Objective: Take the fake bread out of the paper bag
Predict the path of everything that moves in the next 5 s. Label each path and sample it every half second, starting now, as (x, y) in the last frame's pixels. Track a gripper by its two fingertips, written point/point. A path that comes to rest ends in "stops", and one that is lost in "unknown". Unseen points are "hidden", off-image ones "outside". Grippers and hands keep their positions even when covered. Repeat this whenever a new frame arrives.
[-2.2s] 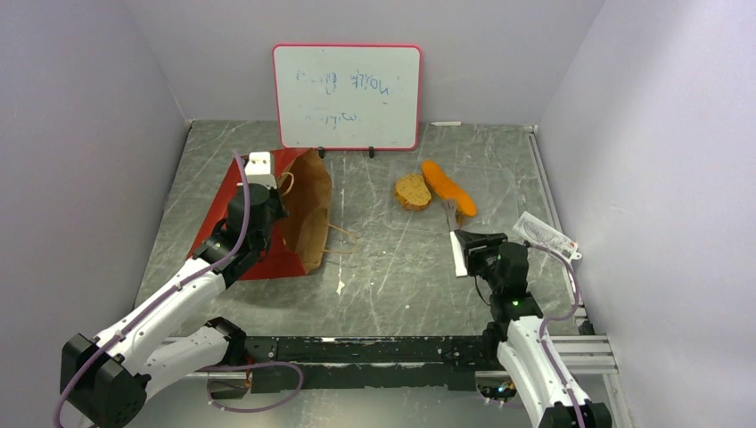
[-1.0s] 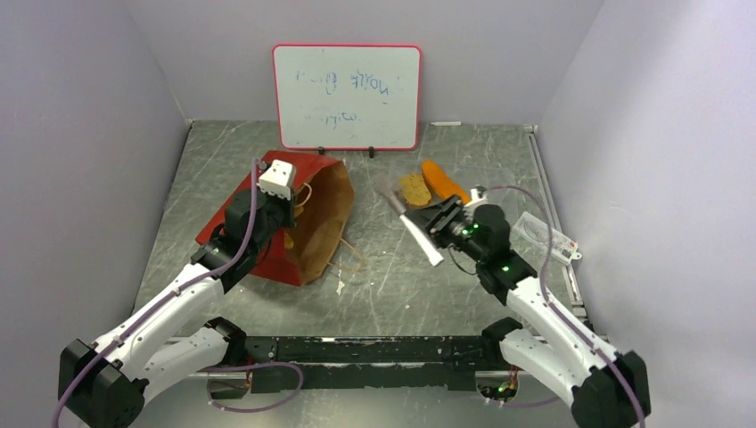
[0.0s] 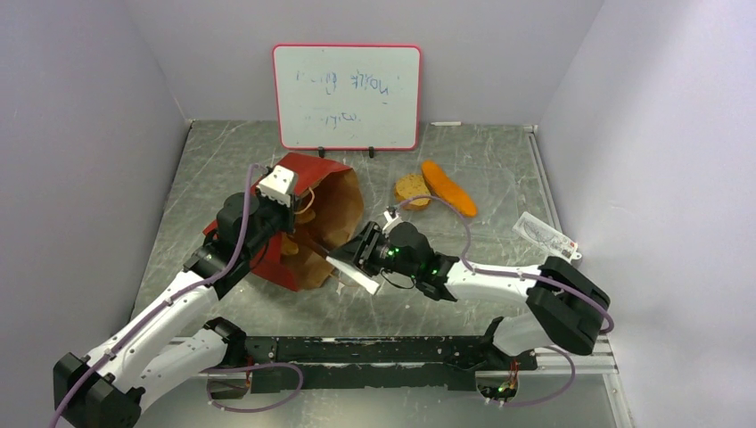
white-handled metal tongs: (338, 265) (333, 267) (329, 269) (322, 268) (315, 265) (318, 260) (332, 255) (327, 263) (314, 277) stops
robot's left gripper: (299, 197)/(302, 198) (300, 197)/(302, 198) (300, 197)/(303, 198) (303, 198)/(305, 199) (304, 199)/(307, 200) (304, 198)/(306, 199) (290, 188)/(293, 189) (289, 185)/(292, 186) (299, 189)/(301, 190) stops
robot's right gripper: (331, 254)/(338, 260) (327, 258)/(334, 265) (327, 264)/(334, 271) (318, 261)/(326, 269) (313, 262)/(321, 270) (318, 264)/(319, 266) (337, 260)/(338, 261) (328, 260)/(329, 261) (317, 263)/(325, 268) (323, 268)/(333, 272) (318, 277)/(332, 274)

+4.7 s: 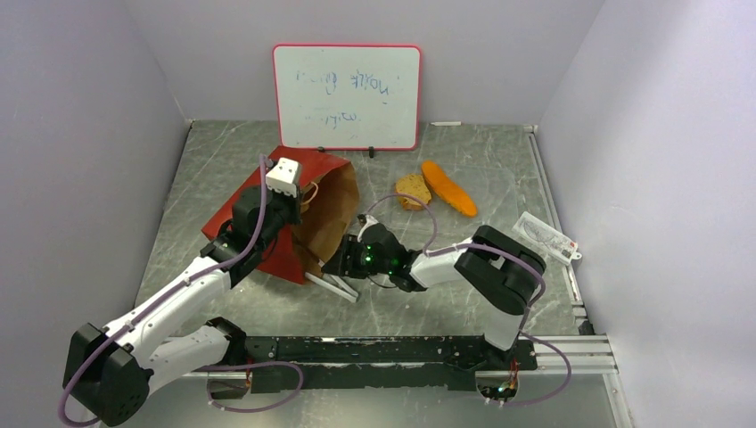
robot's right gripper: (323, 270)/(334, 271) (319, 279)/(332, 274) (325, 281)/(341, 273) (318, 288)/(342, 274) (314, 288)/(336, 273) (312, 281)/(329, 270) (316, 283)/(333, 272) (314, 281)/(327, 272) (321, 287)/(333, 279) (328, 283)/(340, 278) (332, 276)/(342, 274)

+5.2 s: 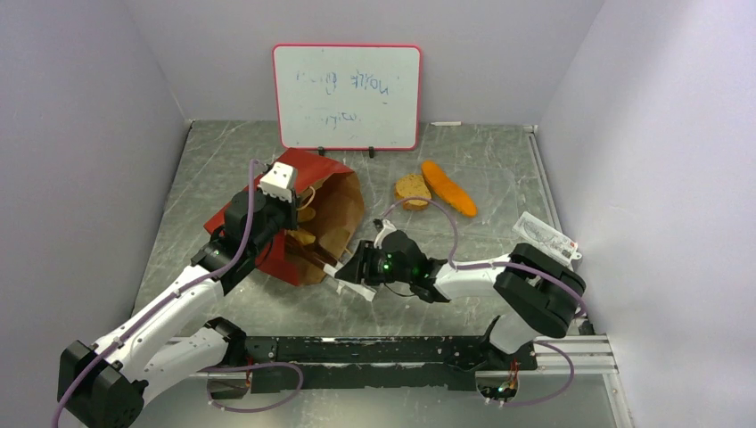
red paper bag: (288, 216) (282, 216) (267, 216) (260, 215) (254, 214) (258, 213) stops
white-handled metal tongs: (334, 267) (340, 266) (350, 254) (387, 235) (423, 219) (449, 220) (476, 221) (475, 226) (471, 232) stops
triangular tan bread piece: (300, 235) (303, 234) (314, 218) (365, 189) (415, 166) (453, 177) (491, 187) stops
flat golden bread piece: (301, 213) (298, 209) hidden hidden hidden hidden (270, 206) stops
robot's left gripper: (300, 196)/(302, 197) (292, 193)/(294, 194) (278, 190)/(281, 190) (267, 186)/(270, 186) stops
robot's right gripper: (337, 274)/(346, 275) (343, 271)/(350, 274) (355, 264)/(363, 266) (385, 244)/(394, 246) (426, 229)/(436, 234) (462, 225)/(473, 233) (472, 229)/(482, 238) (470, 233)/(481, 243) (470, 232)/(482, 245) (462, 237)/(479, 253) (458, 240)/(472, 253)

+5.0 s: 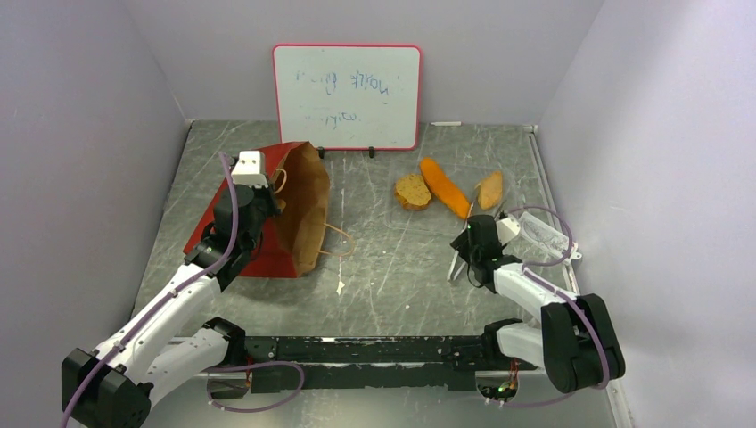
red paper bag: (263, 213) (263, 213) (263, 213) (263, 213) (263, 213) (263, 213) (264, 213) (270, 212) (277, 210) stops
white-handled metal tongs: (472, 233) (472, 236) (468, 240) (467, 240) (467, 240) (467, 240) (467, 237) (438, 228) (378, 244) (346, 255) (335, 250)
robot's left gripper: (269, 182)/(272, 182) (269, 182)/(272, 182) (269, 182)/(272, 182) (269, 182)/(272, 182) (270, 182)/(272, 182) (270, 182)/(273, 182) (270, 182)/(273, 182) (279, 182)/(282, 183) (294, 188)/(296, 189) stops
robot's right gripper: (459, 240)/(472, 252) (460, 239)/(472, 251) (463, 229)/(475, 242) (467, 235)/(479, 248) (463, 252)/(471, 260) (466, 254)/(469, 257) (472, 256)/(473, 258) (444, 236)/(446, 237) (390, 252)/(392, 252) (363, 262)/(365, 261) (348, 250)/(350, 248)

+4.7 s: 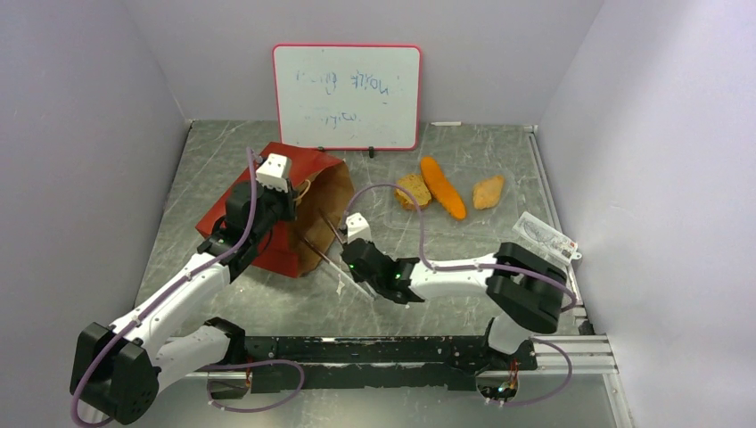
white-handled metal tongs: (338, 254) (332, 246) (332, 245) (332, 245) (331, 244) (329, 244) (326, 242) (325, 240) (324, 239) (322, 236) (321, 233)
robot's right gripper: (352, 259)/(354, 258) (339, 243)/(350, 237) (342, 229)/(358, 222) (335, 257)/(361, 239) (339, 267)/(361, 250) (333, 261)/(352, 246) (335, 257)/(347, 248) (340, 254)/(350, 247) (328, 245)/(337, 239) stops

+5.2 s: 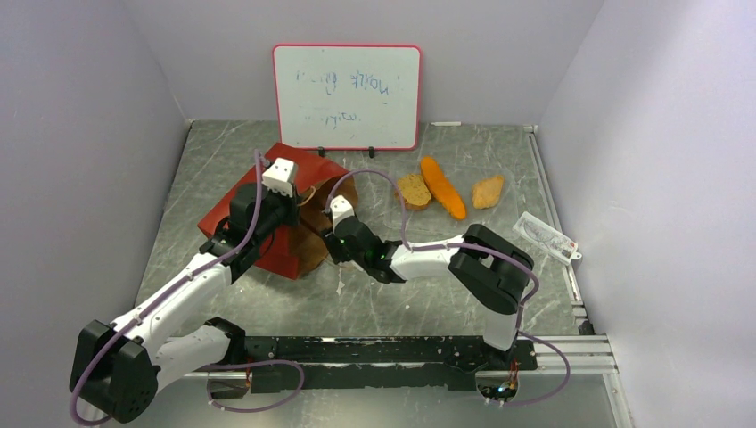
red paper bag: (281, 210) (281, 211) (281, 212) (278, 214) (274, 216) (273, 217) (273, 219) (270, 222) (269, 223) (271, 217) (262, 217)
white-handled metal tongs: (320, 232) (318, 231) (315, 231) (316, 231) (319, 235) (322, 237) (320, 235) (319, 233) (319, 234) (328, 235) (343, 224)
flat golden bread piece: hidden hidden hidden hidden hidden hidden hidden hidden hidden (289, 209) (306, 196)
robot's left gripper: (301, 196)/(304, 197) (305, 201)/(307, 202) (305, 203)/(308, 204) (305, 204)/(307, 205) (301, 205)/(303, 206) (302, 208)/(304, 209) (302, 209)/(305, 210) (303, 212)/(305, 213) (301, 211)/(303, 212) (291, 201)/(294, 201) (284, 197)/(286, 197)
robot's right gripper: (330, 244)/(344, 235) (330, 244)/(344, 234) (320, 234)/(333, 224) (318, 233)/(332, 222) (317, 234)/(330, 223) (325, 246)/(345, 228) (327, 248)/(345, 231) (325, 241)/(335, 232) (327, 244)/(334, 237) (334, 245)/(342, 238) (350, 240)/(359, 234)

